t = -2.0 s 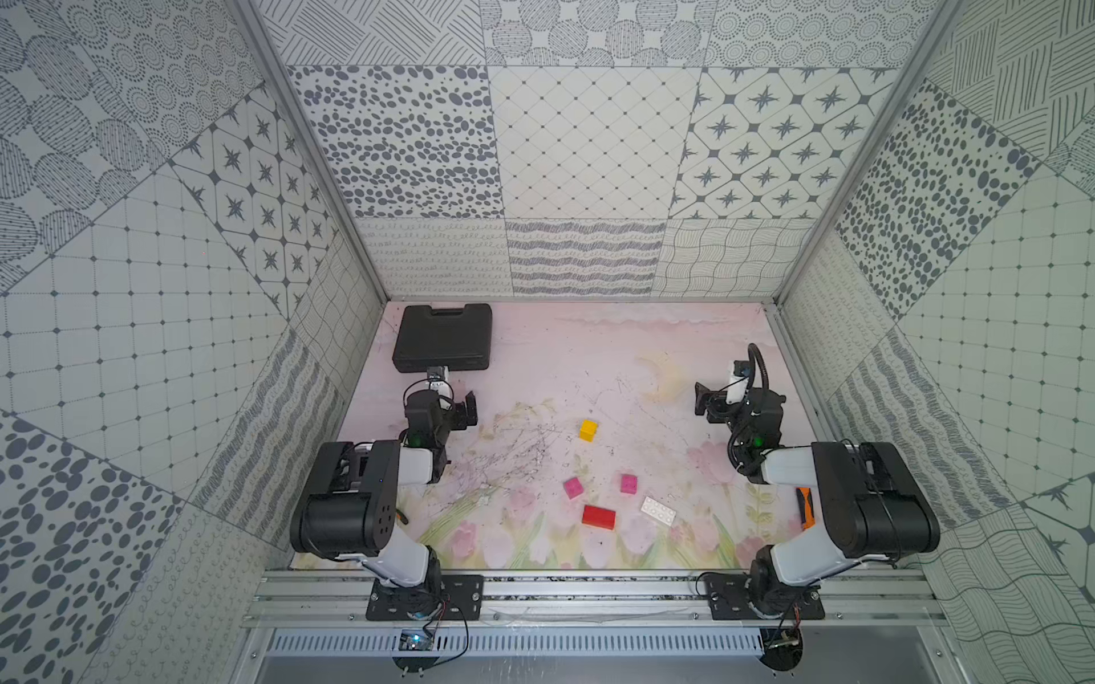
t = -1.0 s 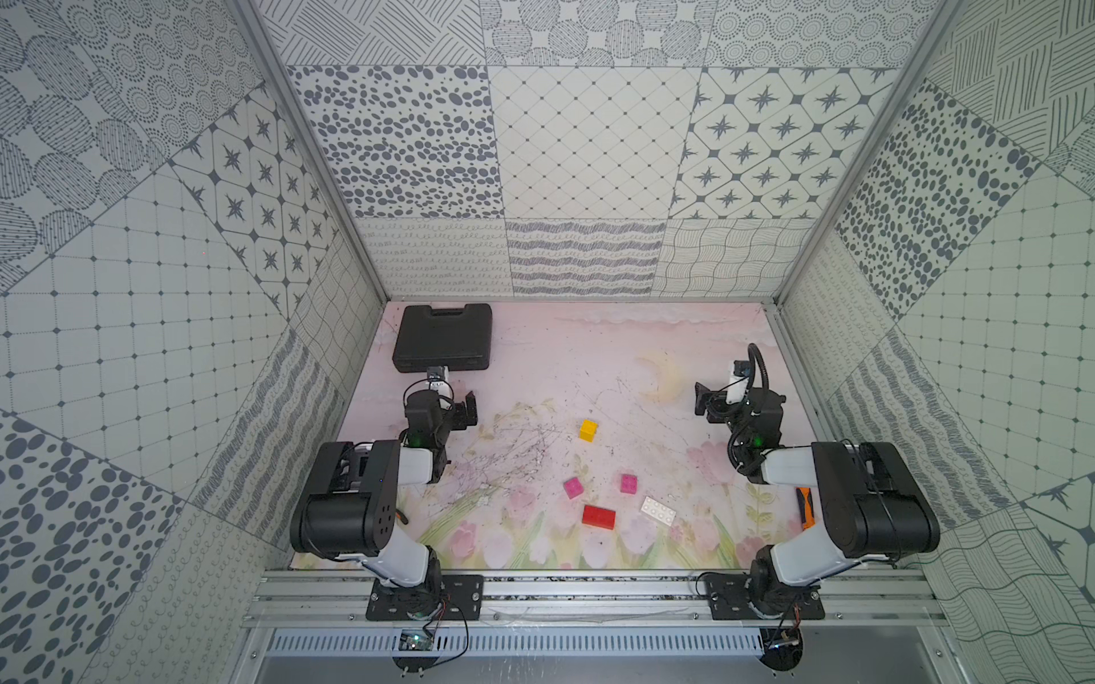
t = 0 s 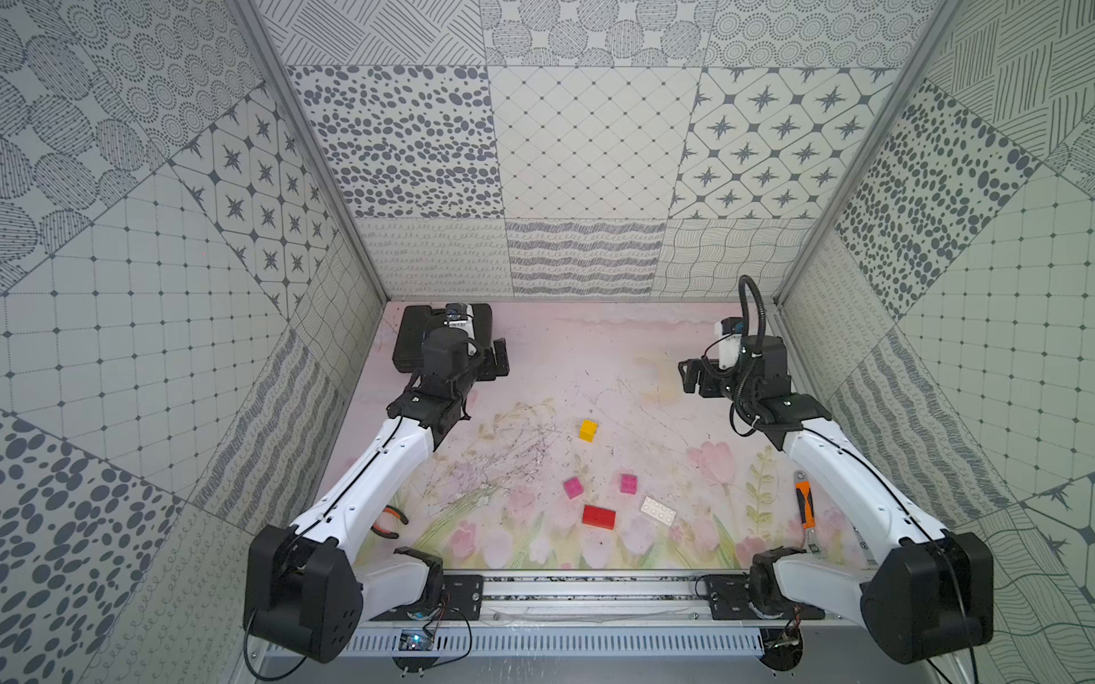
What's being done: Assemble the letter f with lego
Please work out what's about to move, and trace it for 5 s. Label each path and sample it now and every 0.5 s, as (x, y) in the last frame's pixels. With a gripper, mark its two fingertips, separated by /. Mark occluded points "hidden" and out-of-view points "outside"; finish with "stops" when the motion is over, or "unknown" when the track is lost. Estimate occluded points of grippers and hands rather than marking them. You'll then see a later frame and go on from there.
white long lego brick: (657, 511) (657, 511) (657, 511) (657, 511) (657, 511) (657, 511) (657, 511) (656, 506) (650, 484) (642, 449) (634, 429)
robot's left gripper: (459, 344)/(503, 341) (504, 383)/(545, 387) (516, 393)/(554, 397) (514, 394)/(552, 398) (514, 393)/(552, 397) (513, 393)/(551, 397) (513, 393)/(550, 397) (513, 396)/(550, 400) (518, 405)/(552, 409) (535, 406)/(566, 409) (551, 404)/(578, 408)
robot's right gripper: (680, 365)/(719, 365) (637, 405)/(667, 400) (622, 451)/(651, 443) (640, 496)/(672, 488) (647, 513)/(678, 505) (646, 514)/(671, 507) (647, 511)/(664, 506) (647, 509)/(661, 505) (635, 474)/(649, 469) (630, 434)/(642, 430) (623, 423)/(635, 419)

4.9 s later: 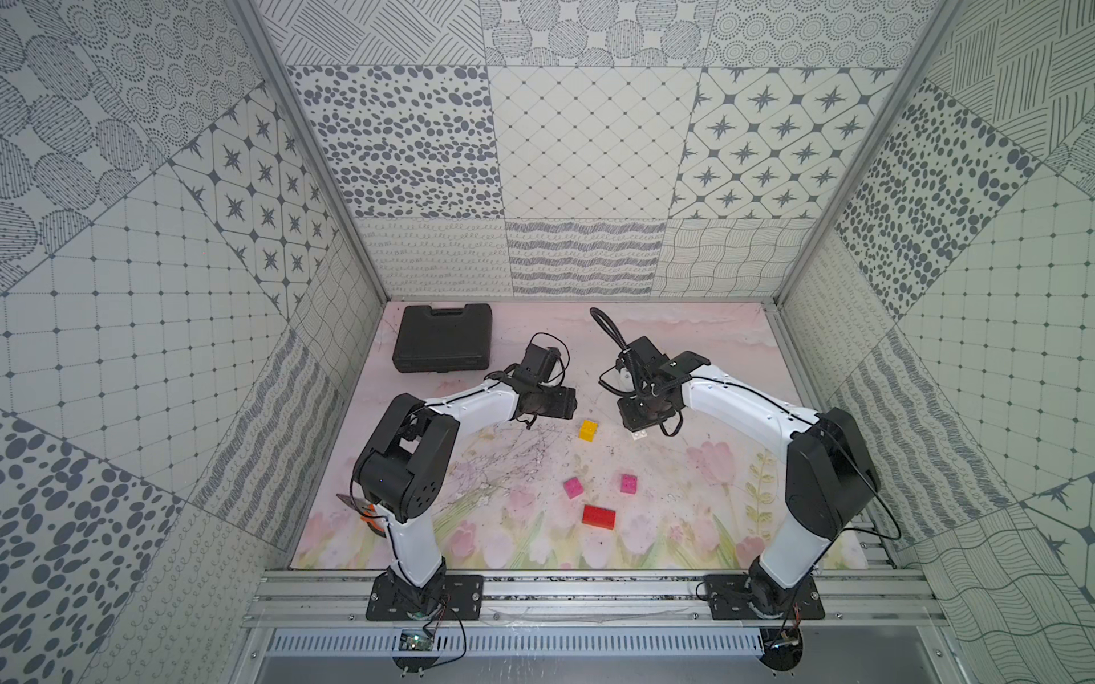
white long lego brick: (635, 429) (631, 427) (628, 427) (625, 427) (622, 427) (612, 425) (602, 423) stops
robot's left gripper: (549, 403)/(576, 406) (553, 413)/(579, 418) (556, 417)/(582, 422) (559, 415)/(585, 421) (566, 413)/(591, 419) (543, 404)/(571, 408) (528, 404)/(558, 407) (522, 409)/(552, 411) stops
robot's right gripper: (625, 425)/(637, 421) (621, 422)/(633, 418) (619, 421)/(631, 417) (616, 421)/(628, 417) (613, 421)/(625, 418) (604, 423)/(615, 418) (593, 421)/(603, 414) stops

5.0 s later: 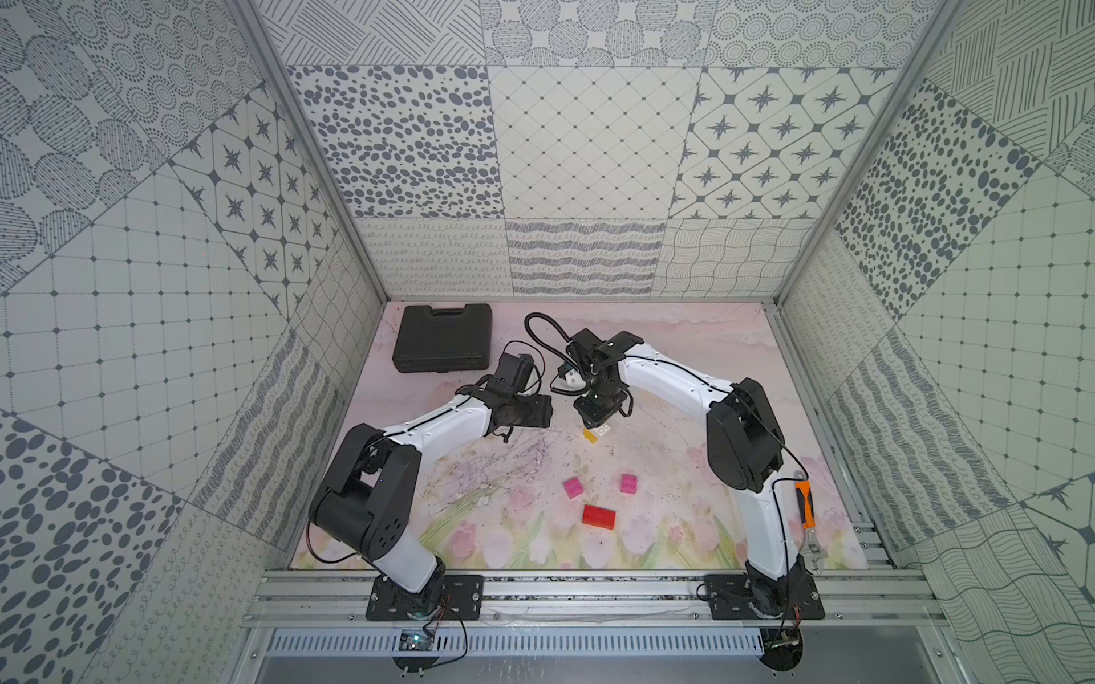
robot's right gripper: (587, 427)/(596, 420) (585, 427)/(595, 420) (586, 428)/(595, 420) (586, 427)/(596, 420) (586, 426)/(597, 419) (587, 429)/(607, 415) (608, 433)/(631, 420) (621, 481)/(644, 467) (619, 485)/(639, 472) stops

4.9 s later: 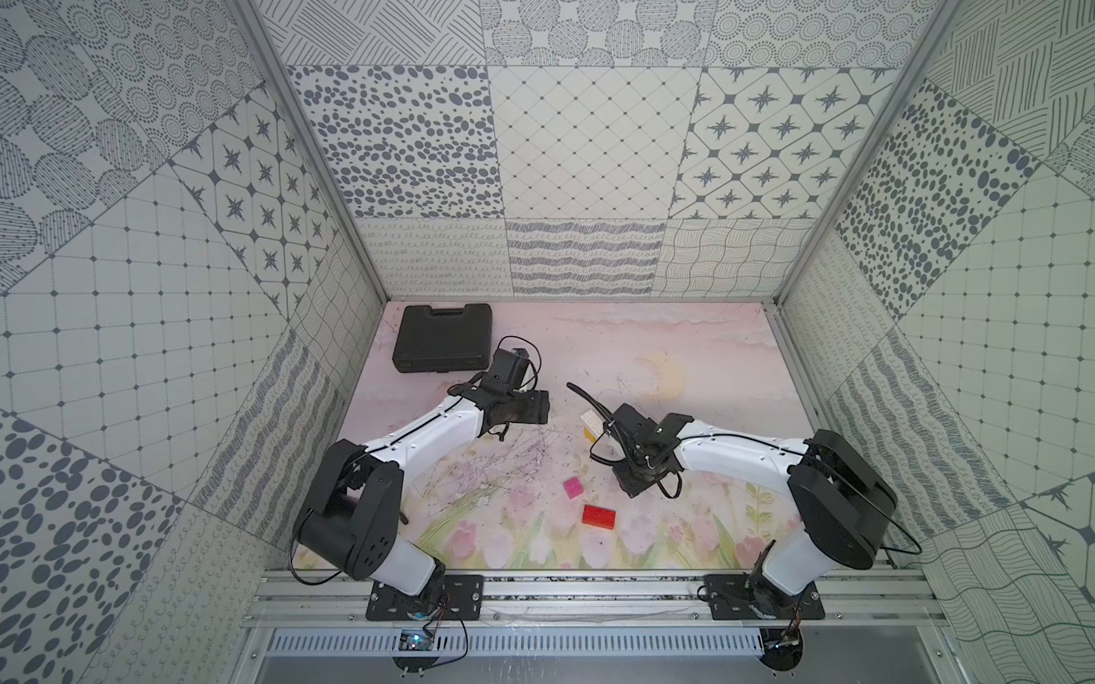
robot's right gripper: (622, 487)/(638, 477) (617, 482)/(636, 471) (613, 481)/(631, 469) (618, 489)/(635, 478) (618, 486)/(633, 478) (609, 471)/(630, 463) (606, 471)/(626, 459) (613, 475)/(628, 465) (613, 475)/(628, 465) (612, 457)/(623, 450) (597, 414)/(607, 406)

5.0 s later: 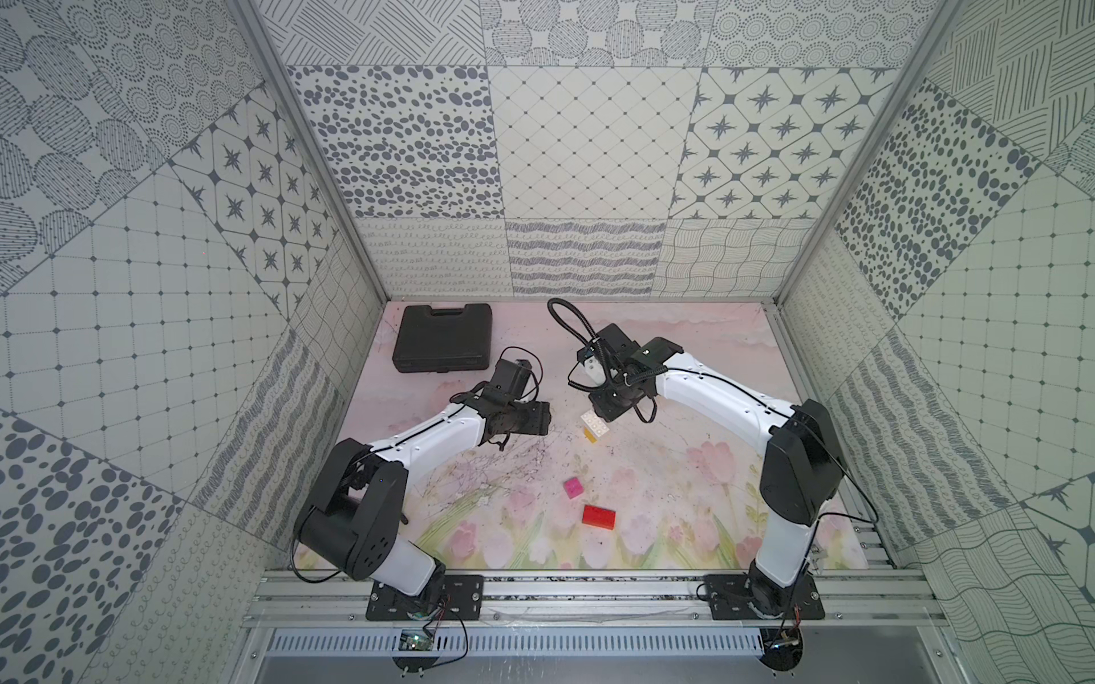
robot's left gripper: (520, 417)/(550, 419) (522, 420)/(551, 422) (523, 418)/(553, 421) (523, 420)/(553, 422) (523, 420)/(552, 422) (523, 420)/(552, 422) (523, 420)/(552, 422) (523, 420)/(552, 422) (522, 418)/(552, 420) (501, 419)/(532, 417) (486, 421)/(518, 414)
robot's right gripper: (597, 414)/(607, 406) (596, 417)/(607, 409) (593, 420)/(604, 412) (591, 427)/(601, 419) (590, 428)/(600, 419) (589, 429)/(600, 422) (588, 434)/(601, 425) (586, 435)/(606, 421) (592, 423)/(613, 409) (570, 490)/(591, 473) (563, 499)/(584, 483)

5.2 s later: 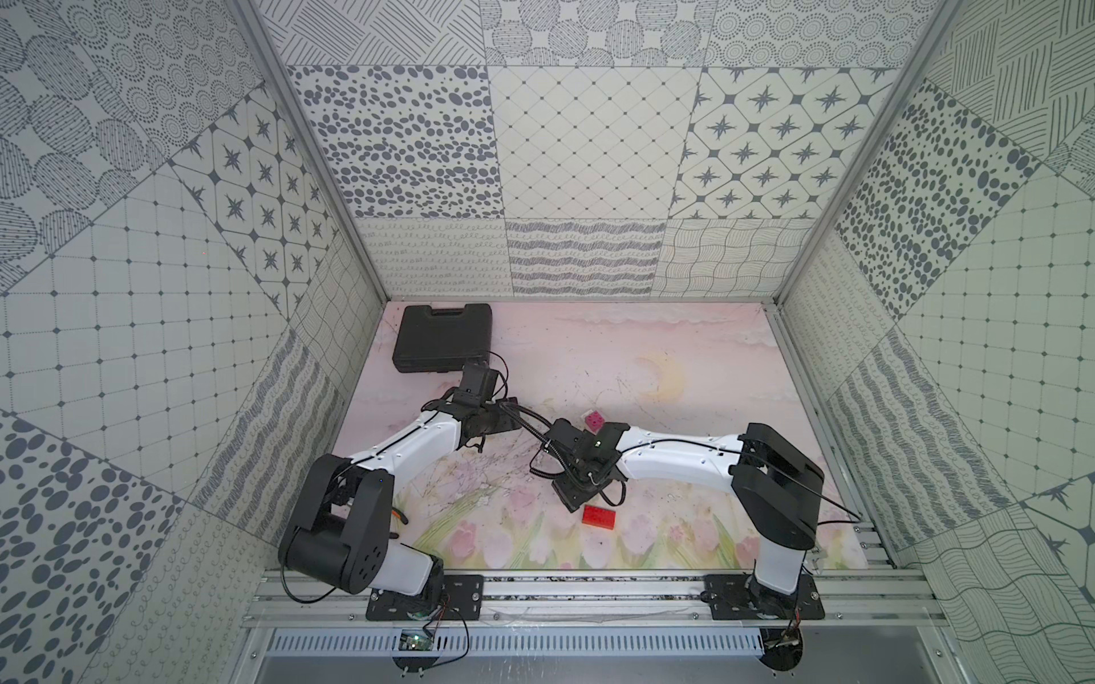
robot's left gripper: (485, 420)/(518, 414) (485, 420)/(517, 414) (485, 422)/(517, 416) (487, 422)/(519, 416) (492, 421)/(523, 415) (503, 421)/(533, 416) stops
robot's right gripper: (563, 501)/(584, 485) (563, 498)/(582, 485) (566, 494)/(582, 483) (570, 487)/(583, 479) (579, 419)/(592, 412) (589, 418)/(601, 409) stops

